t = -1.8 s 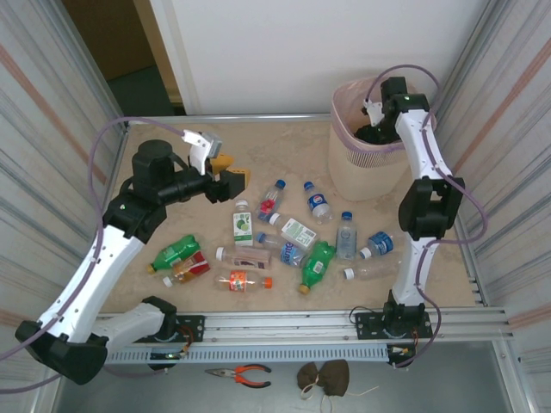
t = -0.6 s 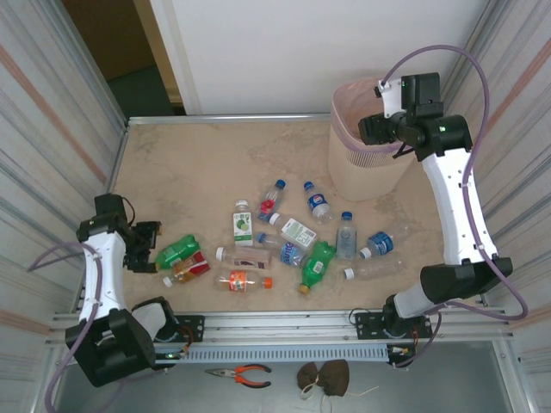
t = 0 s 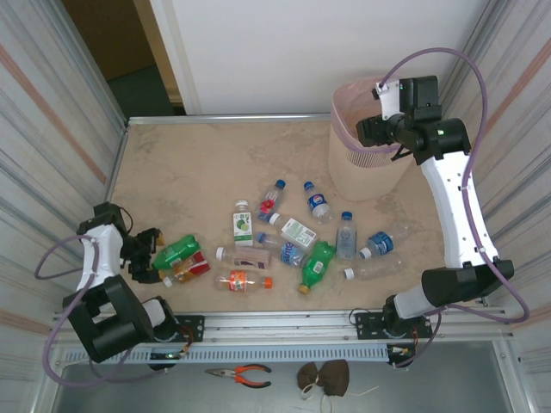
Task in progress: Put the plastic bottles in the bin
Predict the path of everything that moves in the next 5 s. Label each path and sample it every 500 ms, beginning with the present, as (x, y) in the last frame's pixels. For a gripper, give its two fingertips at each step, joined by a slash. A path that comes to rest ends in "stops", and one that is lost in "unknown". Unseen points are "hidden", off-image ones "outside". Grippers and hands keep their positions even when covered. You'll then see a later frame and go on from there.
green soda bottle with yellow cap: (175, 253) (174, 252) (174, 252) (176, 250) (190, 206) (208, 166) (248, 174) (262, 180) (262, 182) (274, 164) (315, 124)
robot's left gripper: (163, 274)/(164, 245) (157, 271)/(157, 246) (157, 268)/(158, 250) (156, 261)/(156, 251) (149, 211)/(149, 202) (185, 145)/(190, 140) (240, 138)/(244, 145) (261, 149)/(261, 160) (261, 149)/(262, 160) (256, 141)/(261, 165) (234, 138)/(249, 168)
robot's right gripper: (365, 128)/(392, 119) (362, 129)/(389, 119) (358, 130)/(385, 119) (352, 133)/(378, 122) (342, 134)/(368, 123) (313, 142)/(332, 132) (289, 161)/(300, 142) (266, 194)/(270, 165) (259, 192)/(262, 172) (260, 188)/(263, 171) (317, 117)/(329, 114)

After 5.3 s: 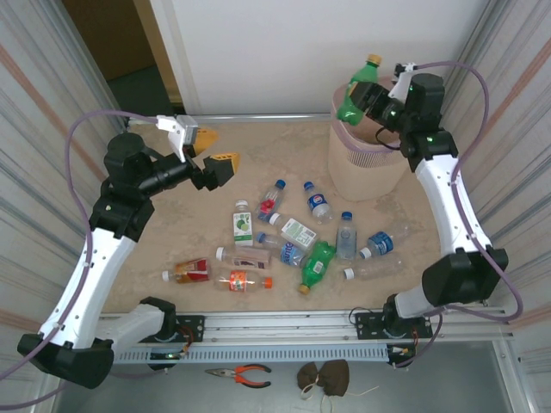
green soda bottle with yellow cap: (359, 91) (372, 96) (368, 115) (367, 125) (363, 131) (359, 134) stops
robot's left gripper: (218, 137)/(238, 157) (205, 143)/(227, 154) (207, 149)/(228, 155) (208, 154)/(228, 157) (208, 160)/(228, 160) (196, 197)/(217, 182) (170, 258)/(180, 227) (170, 287)/(168, 255) (169, 279)/(169, 256) (170, 276)/(171, 260) (167, 265)/(167, 256)
robot's right gripper: (354, 89)/(364, 96) (376, 87)/(379, 101) (366, 112)/(367, 127) (362, 115)/(363, 136) (368, 106)/(368, 130) (383, 87)/(381, 114) (402, 94)/(399, 121) (408, 100)/(405, 127) (414, 104)/(410, 130) (419, 109)/(415, 134) (420, 110)/(415, 135)

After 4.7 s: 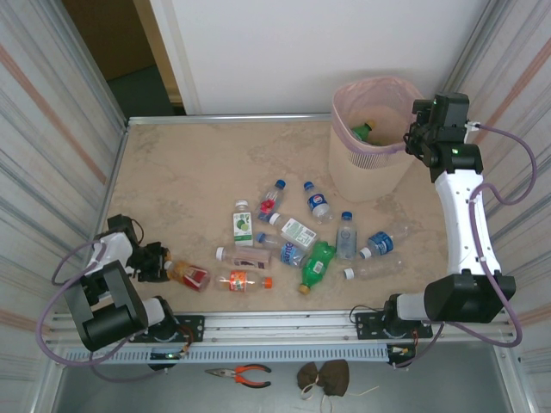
amber tea bottle with red label: (188, 274) (182, 258) (178, 220) (202, 184) (234, 169) (248, 177) (262, 184) (264, 185) (289, 142) (362, 86) (386, 105)
robot's left gripper: (170, 274)/(171, 262) (165, 254)/(165, 244) (160, 206)/(160, 197) (191, 159)/(195, 155) (230, 141)/(233, 142) (264, 157)/(263, 165) (266, 163)/(264, 171) (257, 149)/(260, 171) (239, 142)/(251, 167) (239, 145)/(252, 168) (238, 147)/(251, 169)
robot's right gripper: (419, 109)/(415, 134) (420, 109)/(416, 134) (394, 87)/(397, 107) (310, 100)/(321, 100) (265, 166)/(272, 144) (259, 203)/(256, 174) (260, 203)/(257, 180) (261, 203)/(258, 182) (273, 166)/(279, 148) (352, 89)/(364, 97) (379, 100)/(385, 117)

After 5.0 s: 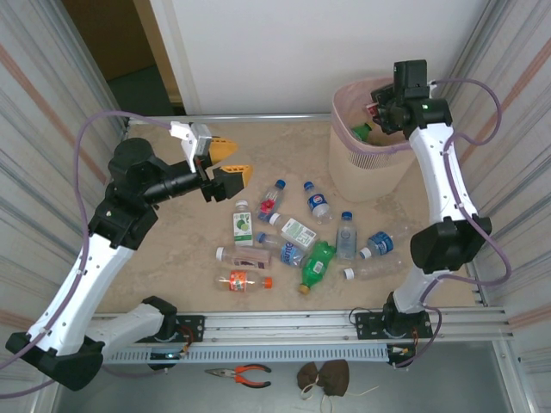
amber tea bottle with red label: (386, 105) (377, 124) (371, 137) (370, 141) (368, 145) stops
robot's left gripper: (238, 147)/(251, 169) (235, 149)/(249, 170) (233, 150)/(249, 171) (232, 151)/(248, 171) (230, 151)/(246, 171) (233, 157)/(250, 173) (235, 160)/(251, 175) stops
robot's right gripper: (379, 99)/(385, 117) (373, 127)/(377, 143) (367, 140)/(371, 155) (370, 133)/(374, 154) (382, 105)/(387, 128) (395, 110)/(405, 133) (402, 167)/(414, 189) (384, 241)/(392, 264) (374, 258)/(381, 283) (372, 259)/(378, 282) (372, 265)/(377, 285)

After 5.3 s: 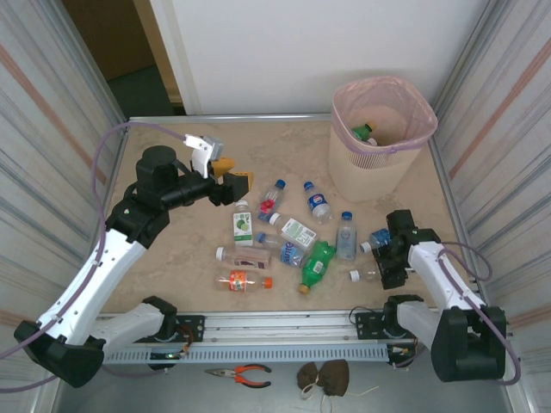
clear unlabelled bottle with white cap: (380, 269) (389, 236) (375, 186) (330, 197) (312, 182) (307, 177) (306, 176) (304, 171) (301, 166) (300, 161) (303, 160)
robot's left gripper: (236, 164)/(253, 177) (239, 164)/(256, 176) (246, 163)/(261, 174) (255, 171)/(265, 183) (270, 183)/(273, 196) (294, 198)/(293, 212) (299, 201)/(298, 211) (300, 199)/(299, 210) (293, 188)/(294, 199) (294, 185)/(294, 197) (300, 186)/(299, 198)
robot's right gripper: (377, 262)/(383, 281) (385, 218)/(398, 230) (360, 198)/(376, 186) (328, 203)/(326, 186) (306, 185)/(298, 178) (300, 181)/(292, 176) (298, 180)/(290, 175) (307, 181)/(297, 174) (316, 195)/(327, 166) (327, 165)/(352, 158) (304, 155)/(318, 158)

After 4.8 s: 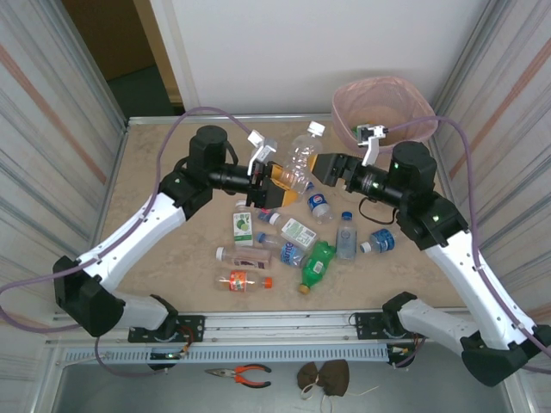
clear unlabelled bottle with white cap: (301, 160) (306, 161) (342, 136) (352, 131) (361, 127) (357, 136) hidden hidden hidden hidden hidden
robot's left gripper: (296, 185)/(296, 197) (301, 185)/(301, 196) (288, 174)/(292, 188) (276, 178)/(282, 193) (267, 177)/(276, 191) (260, 179)/(271, 191) (249, 188)/(264, 195) (214, 228)/(229, 215) (212, 261)/(223, 242) (222, 256)/(229, 241) (225, 256)/(230, 244)
robot's right gripper: (311, 159)/(327, 161) (301, 151)/(312, 153) (338, 125)/(350, 129) (372, 91)/(391, 93) (353, 123)/(369, 118) (345, 146)/(361, 141) (351, 131)/(372, 125) (368, 113)/(395, 105) (369, 119)/(397, 112) stops

